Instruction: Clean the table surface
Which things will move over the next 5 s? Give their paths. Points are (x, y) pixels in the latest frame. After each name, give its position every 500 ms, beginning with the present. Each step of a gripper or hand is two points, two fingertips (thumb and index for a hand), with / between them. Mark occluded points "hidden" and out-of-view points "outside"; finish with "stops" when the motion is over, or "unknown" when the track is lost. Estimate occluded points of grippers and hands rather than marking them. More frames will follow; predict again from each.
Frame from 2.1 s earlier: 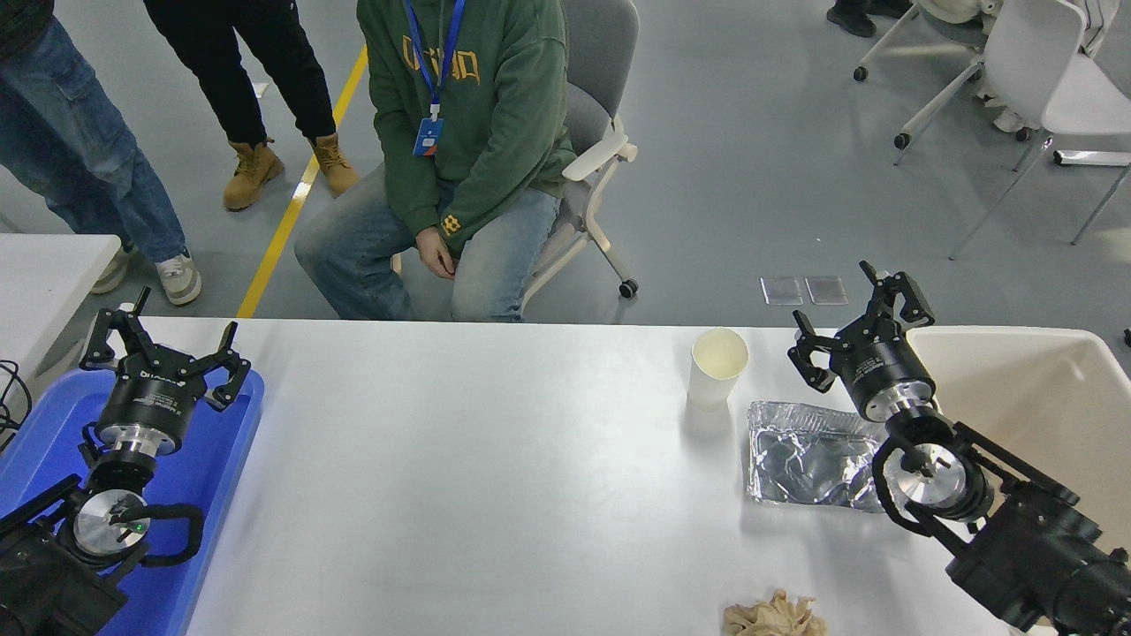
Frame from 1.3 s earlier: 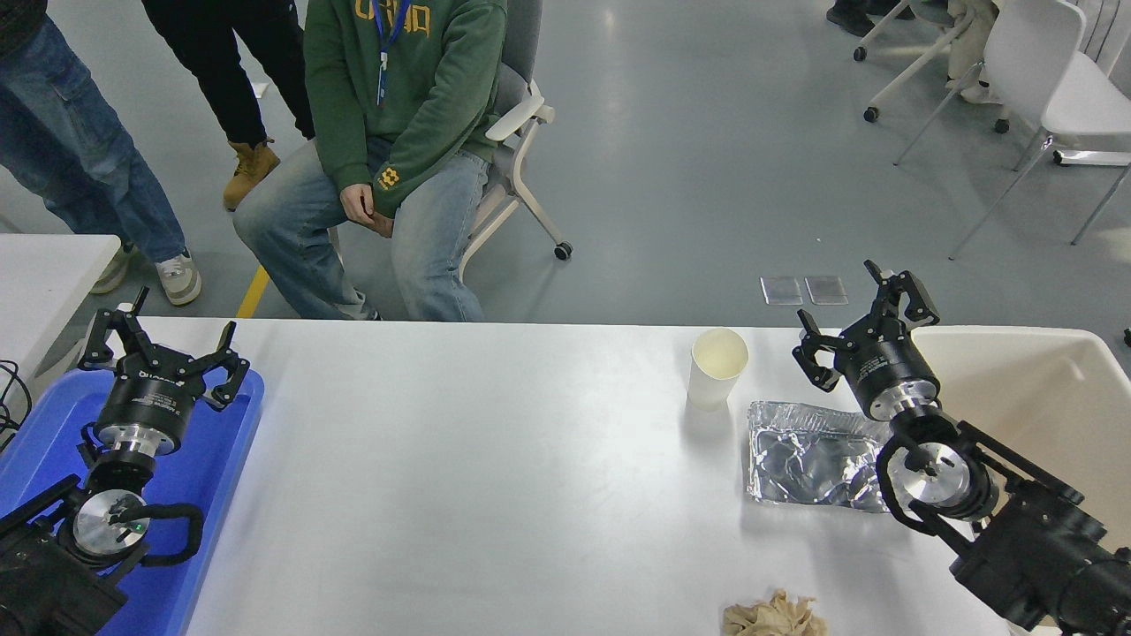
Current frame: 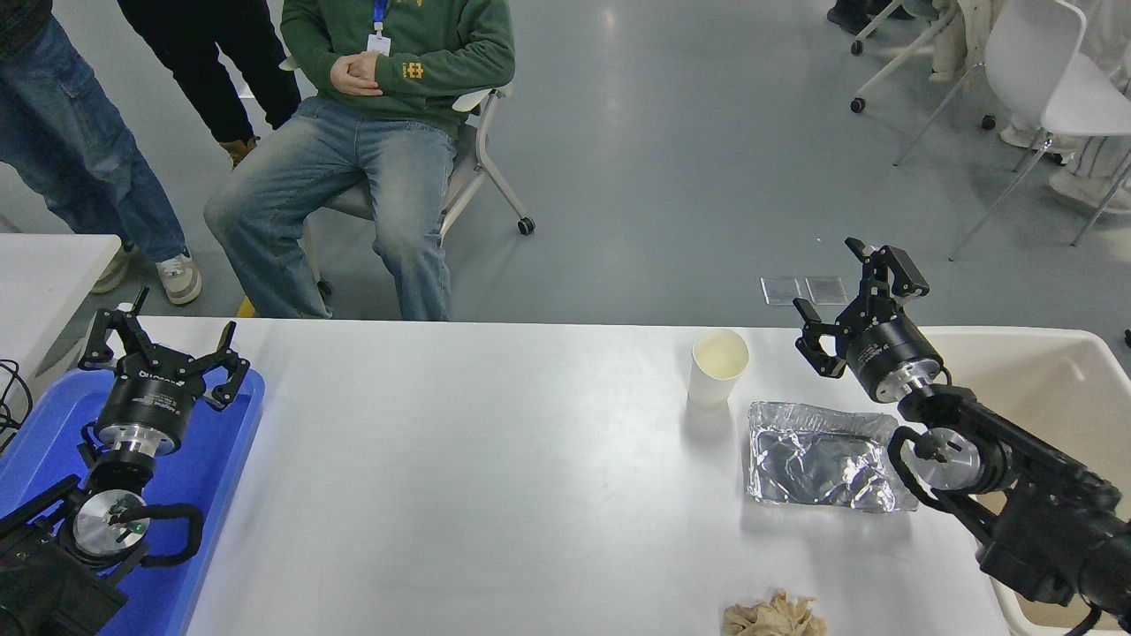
robot's right gripper: (858, 235)/(806, 289) (770, 241)/(762, 299) (713, 291)/(749, 321) (714, 319)/(764, 323) (696, 337)/(748, 325) (705, 355)/(757, 340) (713, 364)/(767, 351) (715, 370)/(769, 359) (728, 369)/(782, 359) (735, 372)/(776, 365) (751, 369)/(751, 369)

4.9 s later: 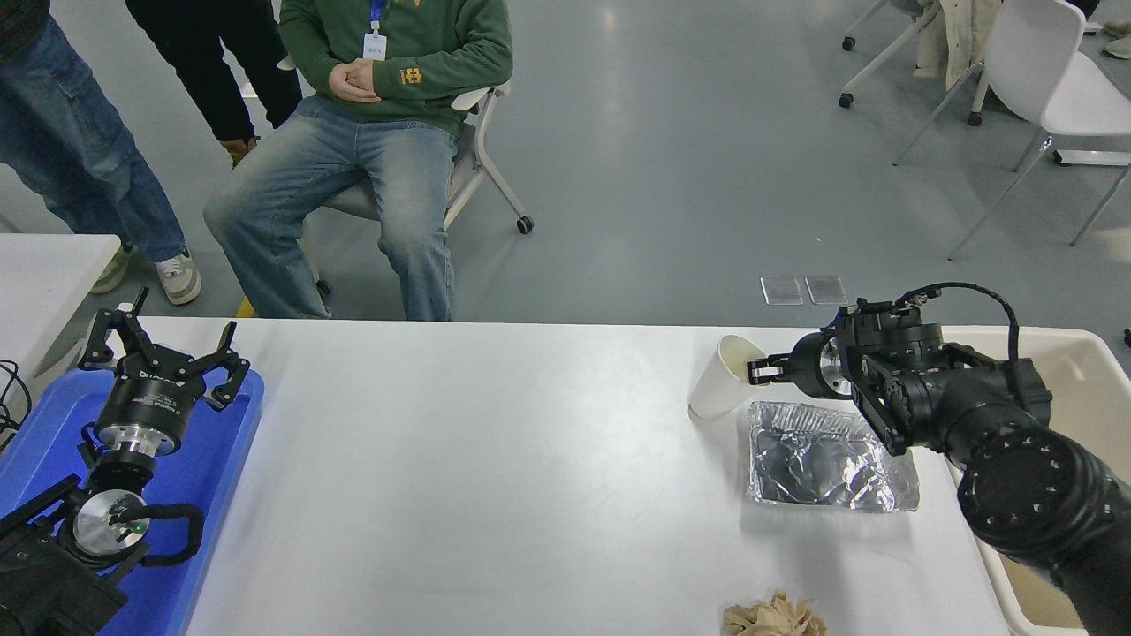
white paper cup: (728, 375) (728, 362) (711, 355) (731, 290) (780, 172) (789, 146) (790, 137) (783, 131) (740, 145) (709, 175) (710, 199)
robot's right gripper: (751, 369)/(751, 369) (744, 358)/(744, 358) (723, 352)/(723, 352) (747, 285)/(747, 285) (803, 167)/(803, 167) (823, 137)/(823, 137) (809, 142)/(809, 142) (809, 130)/(809, 130) (750, 147)/(750, 147) (728, 172)/(728, 172) (729, 200)/(729, 200)

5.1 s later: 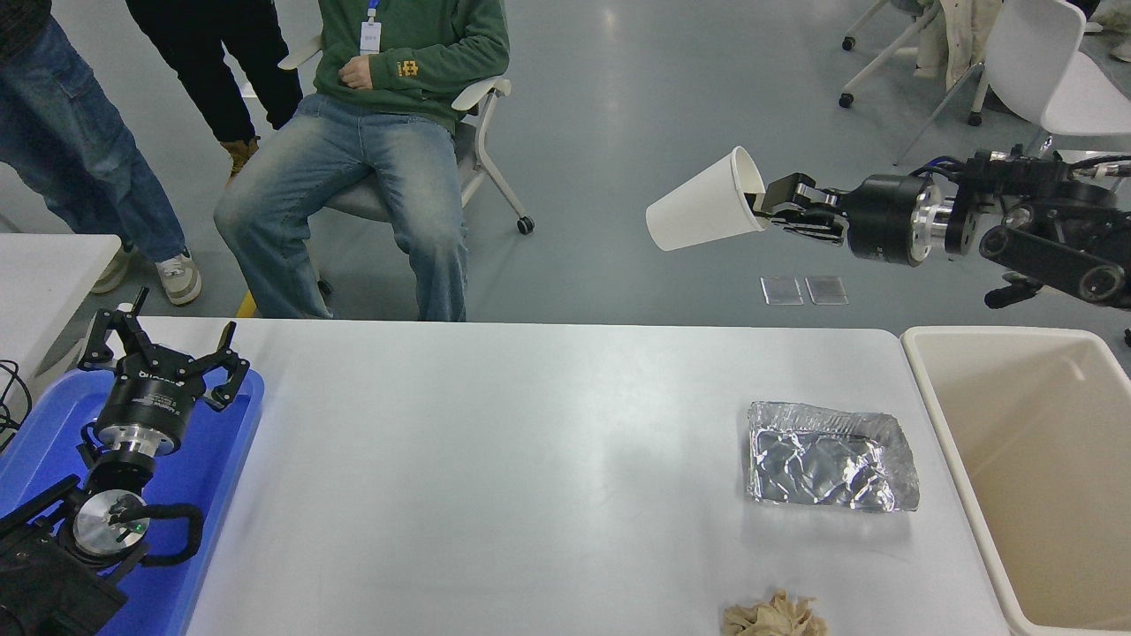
white paper cup: (710, 201) (731, 203) (787, 202) (902, 201) (1032, 221) (1122, 284) (1093, 339) (1073, 360) (1085, 379) (1069, 394) hidden
robot's right gripper: (730, 201)/(730, 201) (753, 203)/(753, 203) (806, 200)/(806, 200) (907, 179)/(907, 179) (1036, 210)/(1036, 210) outside outside (1091, 365)/(1091, 365) (1108, 387)/(1108, 387) (1090, 399)/(1095, 406) (1063, 375)/(1096, 435)

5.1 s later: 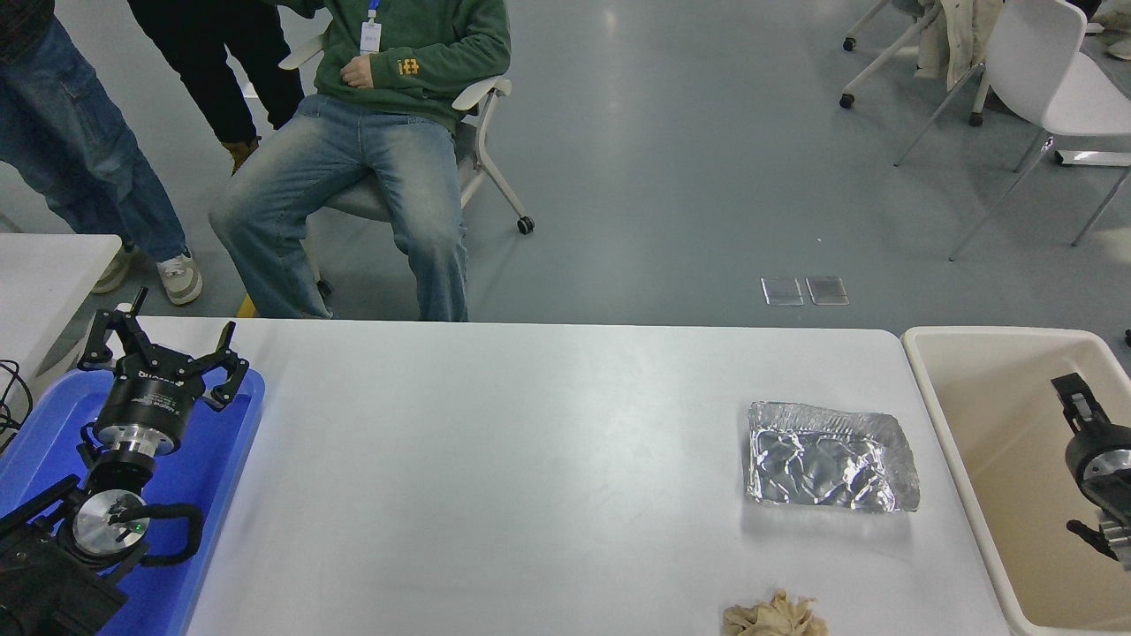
left hand: outside (359, 71)/(360, 92) (341, 94)/(346, 111) stops
robot's right gripper: (1062, 374)/(1095, 434) (1066, 365)/(1096, 426) (1085, 309)/(1093, 374) (1057, 217)/(1036, 284) (917, 173)/(868, 237) (831, 207)/(768, 256) (803, 258)/(736, 296) (800, 267)/(732, 303) (807, 267)/(740, 304) (819, 252)/(762, 302) (872, 213)/(826, 275)

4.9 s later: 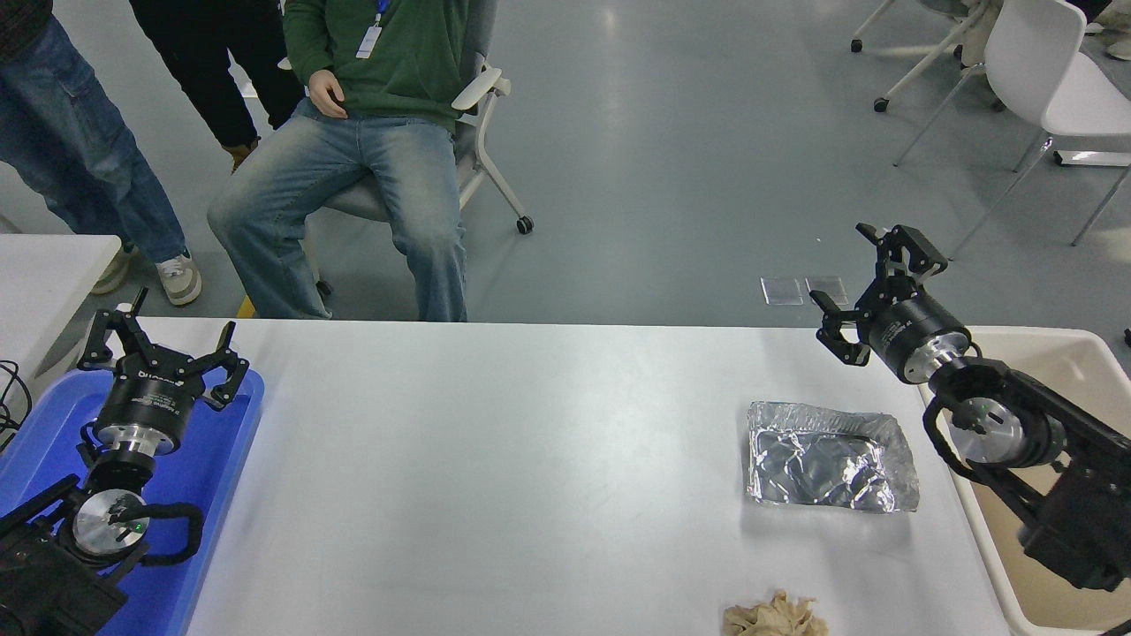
left hand: (343, 95)/(346, 111) (341, 95)/(345, 113) (341, 76)/(345, 96) (367, 54)/(383, 81) (366, 62)/(382, 88) (362, 69)/(376, 90) (360, 78)/(373, 90) stops
right hand: outside outside (350, 0)/(337, 7) (360, 51)/(347, 63) (360, 60)/(350, 71) (366, 55)/(353, 72) outside outside outside outside outside
robot's right gripper: (859, 225)/(813, 285) (852, 217)/(826, 282) (802, 273)/(820, 329) (791, 310)/(836, 344) (802, 343)/(860, 348) (845, 404)/(906, 393) (881, 448)/(945, 441) (882, 465)/(945, 466) (861, 476)/(913, 479) (882, 479)/(882, 479) (877, 476)/(877, 476)

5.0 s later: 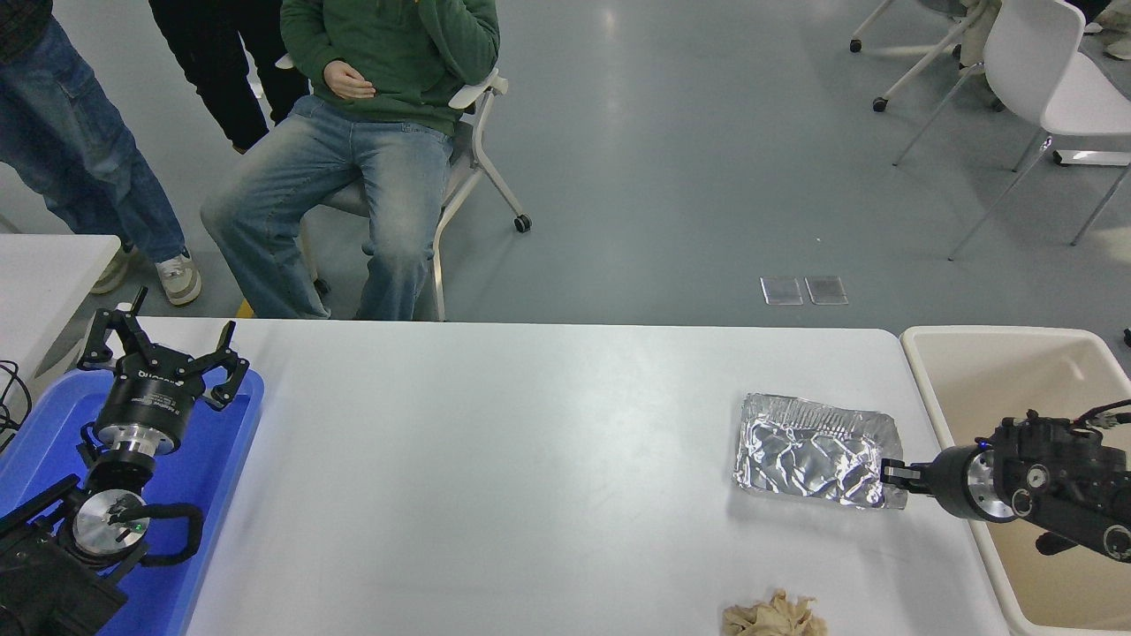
silver foil bag: (820, 452) (818, 442) (842, 393) (902, 301) (958, 216) (970, 209) (998, 198) (1040, 188) (1064, 221) (1080, 284) (1087, 331)
robot's right gripper: (877, 476)/(877, 476) (877, 464)/(877, 464) (894, 436)/(894, 436) (968, 328)/(968, 328) (1028, 251)/(1028, 251) (1040, 244)/(1040, 244) (1060, 242)/(1060, 242) (1129, 225)/(1129, 225) outside outside outside

